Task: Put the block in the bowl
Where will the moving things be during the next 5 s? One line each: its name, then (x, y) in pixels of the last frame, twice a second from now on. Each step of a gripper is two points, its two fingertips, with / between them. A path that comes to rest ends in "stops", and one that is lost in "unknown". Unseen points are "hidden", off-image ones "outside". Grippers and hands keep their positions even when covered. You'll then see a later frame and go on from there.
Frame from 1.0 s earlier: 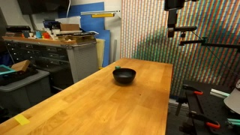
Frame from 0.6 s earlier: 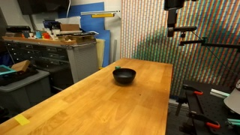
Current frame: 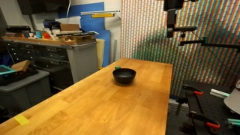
gripper: (170, 37)/(169, 38) (157, 38)/(153, 40) (138, 40)/(130, 42) (124, 43)/(115, 45) (122, 45)/(113, 47) (121, 50)/(114, 53) (121, 55)/(113, 57) (122, 59)/(114, 62) (122, 62)/(115, 65) (122, 65)/(115, 67) (120, 67)/(116, 69)

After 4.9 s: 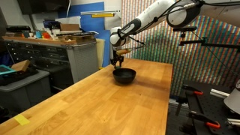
green block: (118, 68) (117, 68) (116, 64) (113, 59) (110, 55) (113, 56) (119, 57) (125, 60) (128, 64) (127, 68) (127, 72)
gripper: (121, 67)/(116, 69) (119, 67)/(116, 69) (117, 63)/(114, 65) (114, 57)/(111, 58) (112, 55)/(108, 56) (114, 55)/(110, 56) (120, 56)/(116, 58) (129, 59)/(125, 61) (129, 62)/(125, 64) (126, 68)/(122, 69) (127, 72)/(123, 73)

